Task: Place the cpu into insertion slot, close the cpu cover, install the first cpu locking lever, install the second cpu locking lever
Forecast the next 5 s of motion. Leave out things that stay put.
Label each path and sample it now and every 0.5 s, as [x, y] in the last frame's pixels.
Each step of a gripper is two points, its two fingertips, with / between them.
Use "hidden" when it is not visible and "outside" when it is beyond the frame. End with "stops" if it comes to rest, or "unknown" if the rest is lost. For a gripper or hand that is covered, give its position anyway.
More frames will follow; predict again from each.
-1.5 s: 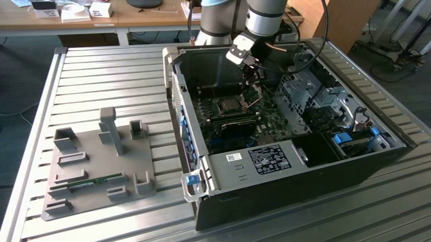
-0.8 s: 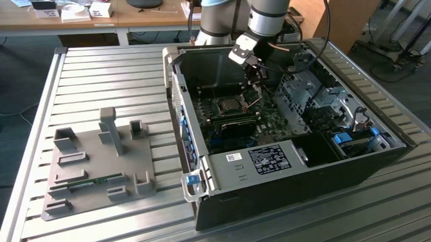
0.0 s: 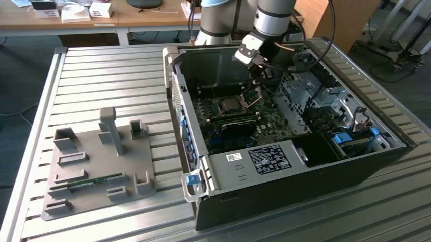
gripper: [254, 88]/[254, 88] [254, 88]/[254, 88] [255, 88]/[255, 87] [258, 87]/[257, 87] [260, 87]/[260, 87] [263, 86]/[263, 86] [265, 86]/[265, 86] stops

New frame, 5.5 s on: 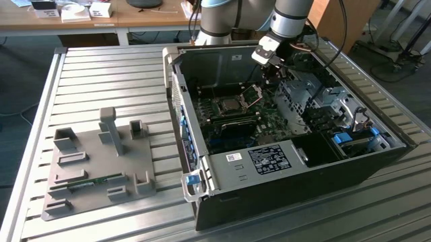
metal CPU socket cover: [251, 97] [251, 97] [251, 97] [250, 96] [248, 96] [247, 96] [243, 98] [238, 101] [233, 104] stops
gripper: [266, 87]/[266, 87] [266, 88]/[266, 88] [266, 89]/[266, 89] [266, 89]/[265, 89] [263, 90]/[263, 90] [258, 91]/[258, 90] [253, 91]/[252, 91] stops

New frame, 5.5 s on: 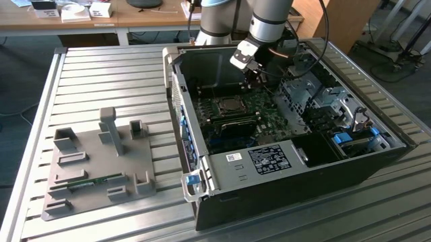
gripper: [250, 92]/[250, 92] [245, 93]/[244, 93] [240, 94]/[240, 94] [237, 94]/[237, 94] [236, 95]/[236, 95] stops

